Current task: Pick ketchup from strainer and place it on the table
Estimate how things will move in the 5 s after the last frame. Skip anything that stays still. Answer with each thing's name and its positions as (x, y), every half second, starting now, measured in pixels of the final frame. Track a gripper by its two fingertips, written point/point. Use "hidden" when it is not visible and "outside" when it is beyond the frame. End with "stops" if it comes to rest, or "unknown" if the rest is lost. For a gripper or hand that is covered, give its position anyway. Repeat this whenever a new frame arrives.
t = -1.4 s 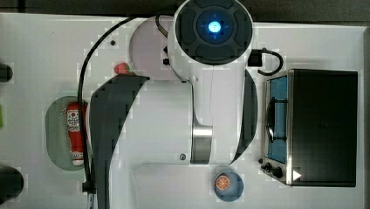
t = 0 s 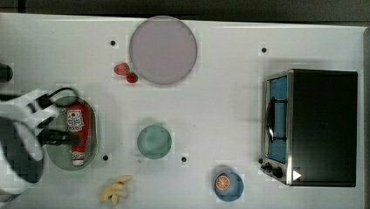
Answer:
red ketchup bottle: (77, 132) (77, 132) (77, 132) (77, 132) (77, 132) (67, 134) (65, 116) (103, 98) (164, 85) hidden hidden
gripper: (74, 139)/(41, 135) (56, 141)/(25, 143) (77, 137)/(50, 139) (88, 132)/(64, 132) (83, 131)/(66, 131) (68, 135)/(49, 133) (51, 125)/(28, 121) (109, 96)/(89, 90) (196, 84)/(178, 74) (222, 97)/(204, 89) (201, 123)/(184, 117)

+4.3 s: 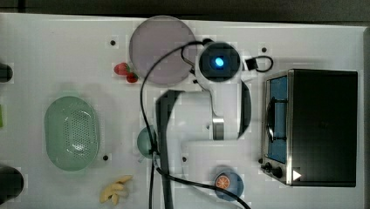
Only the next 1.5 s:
gripper: (224, 89)/(206, 80) (207, 117)/(190, 111) (200, 125)/(178, 118) (208, 117)/(185, 107)

